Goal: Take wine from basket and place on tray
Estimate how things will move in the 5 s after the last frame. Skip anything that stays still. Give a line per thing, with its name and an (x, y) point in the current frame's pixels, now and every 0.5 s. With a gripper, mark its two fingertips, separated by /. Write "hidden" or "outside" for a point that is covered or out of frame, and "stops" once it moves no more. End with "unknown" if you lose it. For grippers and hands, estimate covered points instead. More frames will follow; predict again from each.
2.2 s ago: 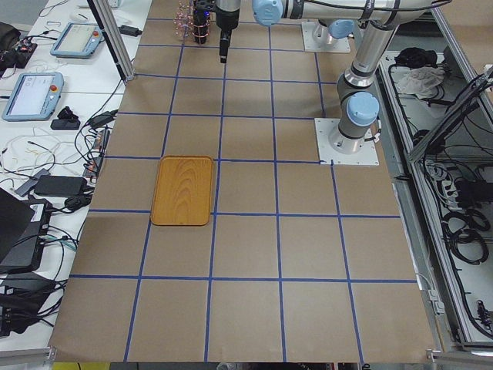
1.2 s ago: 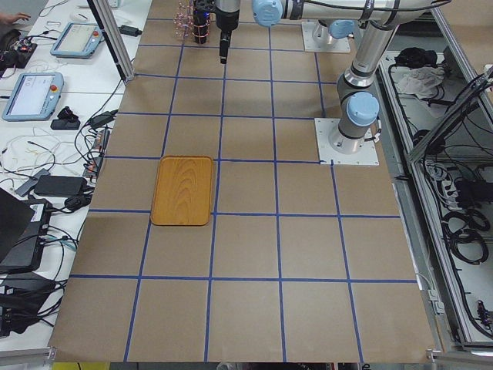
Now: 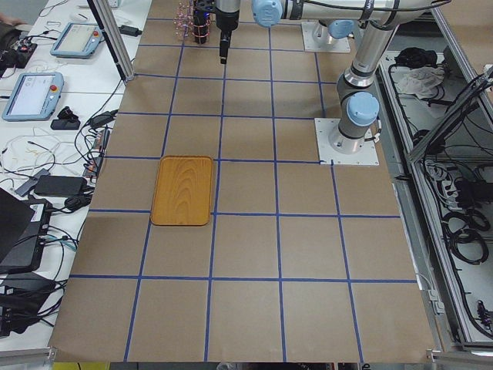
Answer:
dark wine bottle: hidden hidden hidden hidden hidden hidden hidden hidden hidden (243, 16) (245, 32)
robot's left gripper: (224, 64)/(227, 49) (224, 64)/(227, 49) (224, 64)/(227, 49) (224, 64)/(227, 49) (224, 64)/(227, 49) (224, 64)/(226, 49) (224, 64)/(226, 49) (223, 65)/(225, 50) (220, 68)/(222, 53) (217, 77)/(219, 61) (216, 89)/(218, 72)
robot's right gripper: outside outside outside outside outside outside outside outside outside outside (247, 18)/(247, 14)

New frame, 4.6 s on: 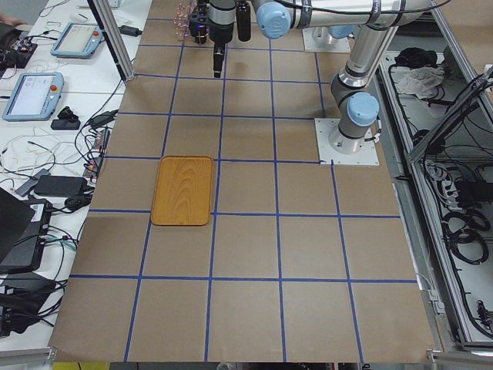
dark wine bottle: (243, 16) (246, 35) (248, 53) (247, 63) (247, 70) (248, 72) (248, 74) (249, 76) stops
robot's left gripper: (217, 80)/(219, 63) (216, 89)/(218, 73) (216, 90)/(218, 73) (216, 90)/(218, 73) (216, 89)/(218, 73) (216, 89)/(218, 73) (216, 89)/(218, 73) (216, 89)/(218, 72) (216, 89)/(218, 72) (217, 89)/(219, 72) (218, 83)/(220, 67)
robot's right gripper: outside (248, 21)/(248, 17) (250, 34)/(251, 30) (250, 45)/(251, 41) (250, 52)/(250, 47) (251, 53)/(251, 49) (251, 55)/(252, 50) (251, 55)/(252, 51) (251, 59)/(252, 50) (248, 52)/(250, 39) (236, 26)/(238, 14)

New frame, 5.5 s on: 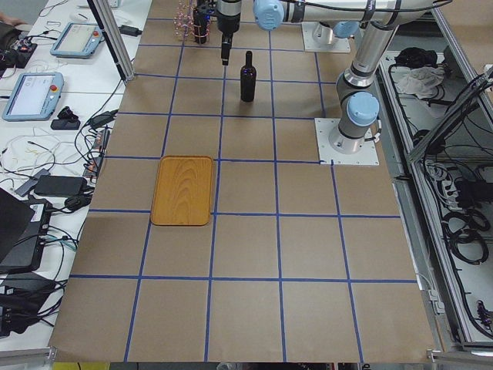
dark wine bottle: (248, 79) (248, 79) (248, 79) (248, 79) (248, 79) (238, 81) (226, 83) (212, 95) (196, 126) (188, 145) (185, 159)
robot's left gripper: (224, 67)/(227, 51) (239, 55)/(242, 41) (248, 62)/(250, 49) (246, 67)/(248, 54) (245, 67)/(247, 57) (248, 66)/(248, 61) (236, 60)/(237, 56) (211, 75)/(213, 70) (192, 106)/(196, 101) (182, 136)/(185, 130) (179, 153)/(182, 147)

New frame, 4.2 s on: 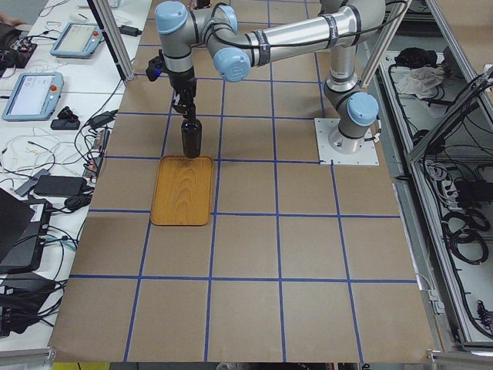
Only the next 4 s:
dark wine bottle: (191, 136) (187, 150) (183, 164) (180, 175) stops
robot's left gripper: (188, 117)/(191, 111) (180, 143)/(183, 136) (178, 156)/(181, 150) (176, 160)/(179, 153) (177, 145)/(185, 126) (198, 91)/(202, 73) (211, 61)/(215, 46) (220, 60)/(223, 45) (231, 56)/(232, 42)

